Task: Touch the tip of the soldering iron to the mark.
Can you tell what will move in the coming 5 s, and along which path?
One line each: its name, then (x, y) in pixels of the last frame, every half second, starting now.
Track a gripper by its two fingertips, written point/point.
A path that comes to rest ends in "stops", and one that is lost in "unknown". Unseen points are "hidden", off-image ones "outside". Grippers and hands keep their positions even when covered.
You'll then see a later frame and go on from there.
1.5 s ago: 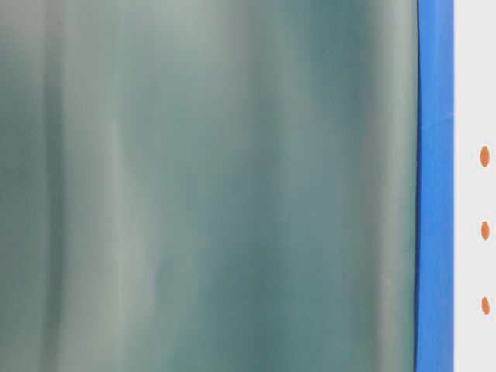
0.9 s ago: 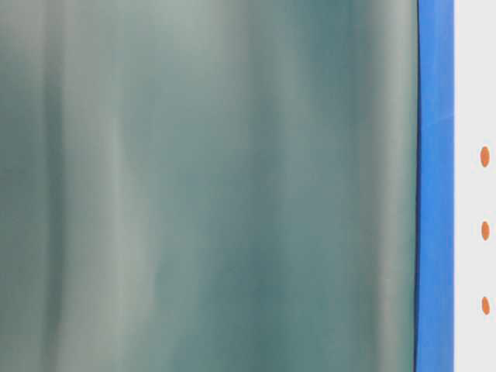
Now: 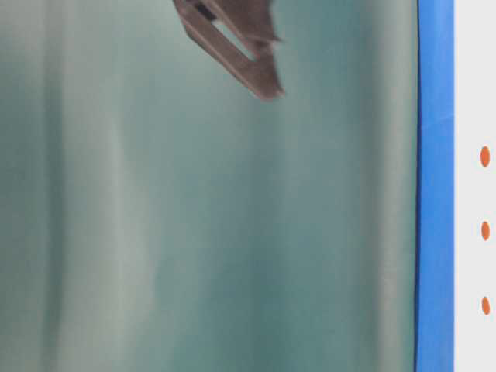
red soldering iron: hidden hidden hidden hidden hidden hidden (343, 192) (299, 178) (311, 175) (302, 184) (333, 162)
black robot gripper: (279, 40)/(282, 95) outside outside outside outside outside (373, 156)/(364, 158) (325, 145)/(318, 148) (329, 150)/(322, 152) (317, 164)/(312, 165) (346, 141)/(341, 143)

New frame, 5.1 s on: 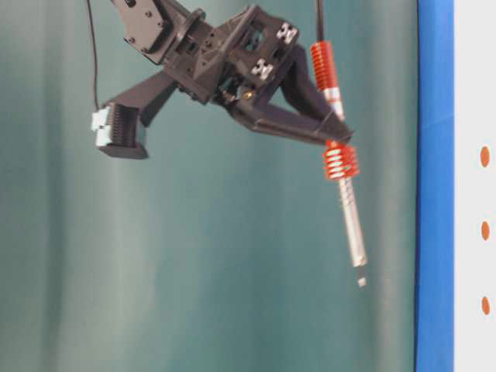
red soldering iron: (339, 158) (343, 155) (347, 152) (369, 158) (404, 171) (434, 181) (447, 181) (453, 181) (453, 181) (453, 181) (400, 187)
black robot gripper: (352, 136)/(347, 139) (355, 133)/(350, 135) (359, 129)/(354, 132) (381, 135)/(375, 138) (415, 148)/(410, 150) (445, 158)/(441, 160) (458, 156)/(453, 160) (466, 156)/(460, 160) (465, 156)/(460, 160) (465, 156)/(460, 160) (412, 162)/(407, 165)

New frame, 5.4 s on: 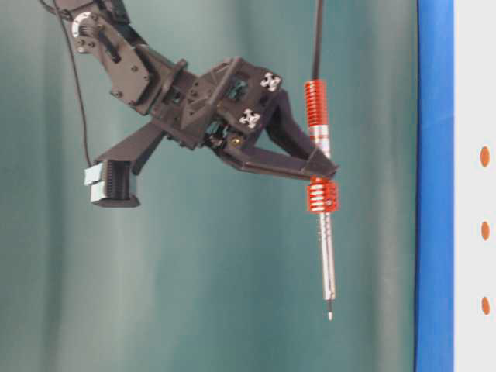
red soldering iron: (323, 195) (324, 174) (330, 106) (330, 105) (339, 105) (381, 105) (423, 106) (449, 106) stops
black robot gripper: (337, 170)/(332, 173) (336, 150)/(332, 153) (343, 80)/(337, 84) (343, 78)/(337, 83) (352, 78)/(346, 83) (393, 79)/(387, 84) (434, 80)/(429, 84) (459, 80)/(454, 84) stops

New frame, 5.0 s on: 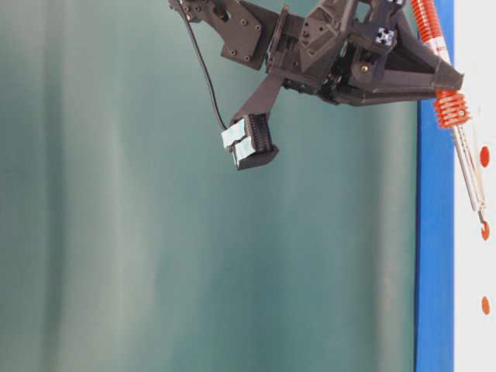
red soldering iron: (451, 106) (380, 121) (333, 126) (333, 75) (332, 34) (332, 34) (364, 33) (422, 39) (450, 34) (456, 33) (456, 33)
black robot gripper: (463, 80)/(456, 84) (391, 95)/(385, 98) (345, 100)/(339, 104) (344, 48)/(338, 52) (343, 7)/(337, 12) (343, 6)/(337, 11) (373, 6)/(367, 10) (431, 11)/(426, 15) (461, 6)/(456, 10) (468, 5)/(463, 9) (468, 5)/(463, 9)

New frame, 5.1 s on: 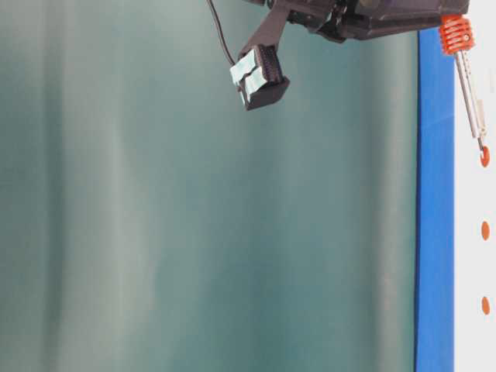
red soldering iron: (456, 33) (427, 35) (342, 39) (349, 26) (357, 13) (364, 0) (405, 34) (432, 176) hidden hidden hidden
black robot gripper: (468, 5)/(463, 9) (440, 7)/(434, 12) (355, 12)/(350, 17) outside outside outside (451, 3)/(437, 11) (472, 125)/(458, 130) outside outside outside

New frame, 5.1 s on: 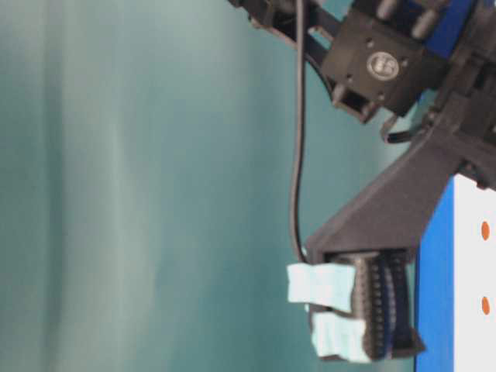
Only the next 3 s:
black robot gripper: outside outside outside (433, 129)/(382, 142) (353, 129)/(332, 128) outside outside

